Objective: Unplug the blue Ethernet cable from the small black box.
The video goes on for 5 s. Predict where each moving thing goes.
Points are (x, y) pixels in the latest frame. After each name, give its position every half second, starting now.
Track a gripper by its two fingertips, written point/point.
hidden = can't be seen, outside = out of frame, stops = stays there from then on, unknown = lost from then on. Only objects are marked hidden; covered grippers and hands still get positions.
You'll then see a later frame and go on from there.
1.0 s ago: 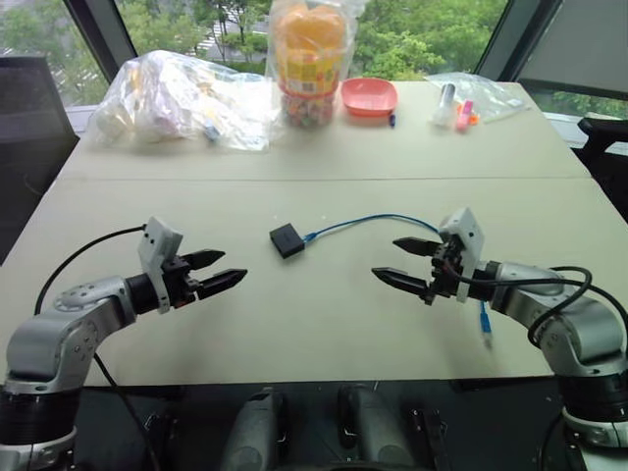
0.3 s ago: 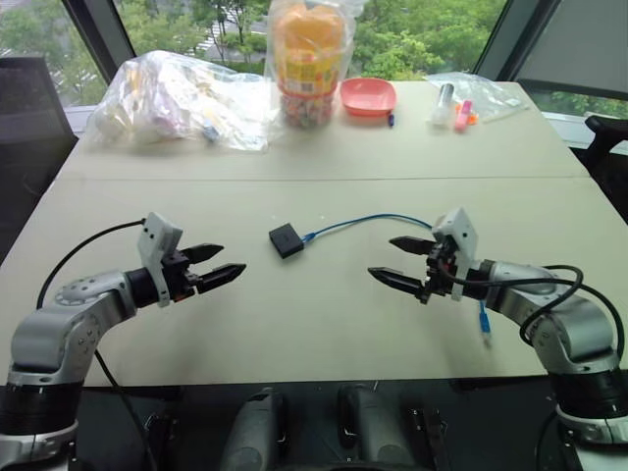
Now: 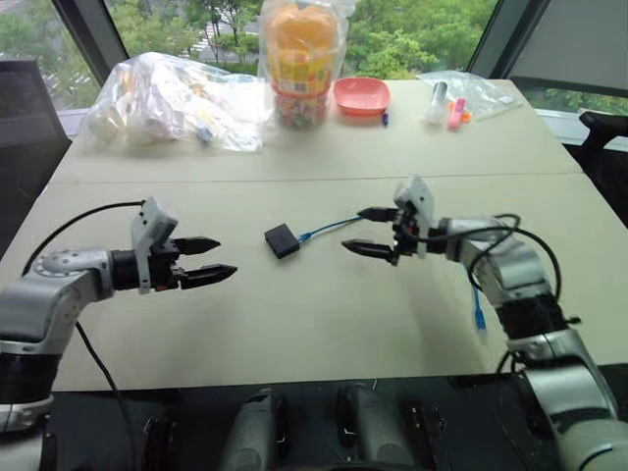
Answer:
small black box: (282, 240) (274, 240) (295, 220) (294, 171) (293, 174) (289, 175) (292, 161) (295, 162) (297, 166) (297, 170) (289, 175)
blue Ethernet cable: (410, 235) (404, 232) (422, 240) (428, 214) (426, 216) (422, 218) (422, 213) (424, 213) (426, 214) (434, 212) (438, 214)
left gripper: (221, 243)/(237, 268) (213, 268)/(232, 292) (201, 220)/(223, 239) (272, 160)/(280, 168) (296, 161)/(299, 171) (292, 162)/(296, 171) (294, 151)/(296, 157) (297, 152)/(299, 158) (301, 154)/(303, 160) (301, 158)/(303, 164) (293, 164)/(295, 170)
right gripper: (357, 213)/(341, 243) (299, 225)/(292, 247) (315, 226)/(313, 230) (319, 176)/(316, 181) (318, 180)/(315, 184) (373, 173)/(345, 179) (331, 170)/(327, 173) (328, 176)/(325, 179) (320, 175)/(318, 178) (320, 177)/(318, 179) (331, 175)/(329, 178)

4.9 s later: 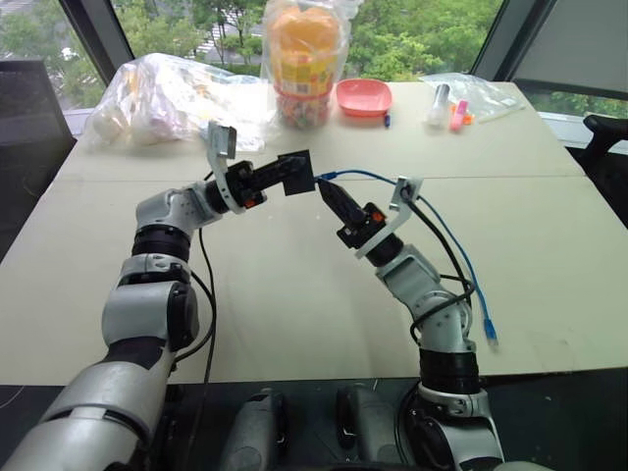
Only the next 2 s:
small black box: (296, 173) (258, 184) (290, 184) (290, 192) (293, 211)
blue Ethernet cable: (428, 215) (477, 211) (493, 194) (462, 208) (438, 219)
left gripper: (300, 162)/(302, 168) (264, 175)/(266, 181) (293, 174)/(297, 183) (293, 181)/(301, 192) (297, 195)/(308, 208)
right gripper: (319, 178)/(317, 181) (379, 166)/(376, 169) (391, 153)/(387, 156) (374, 196)/(359, 202) (363, 224)/(339, 233)

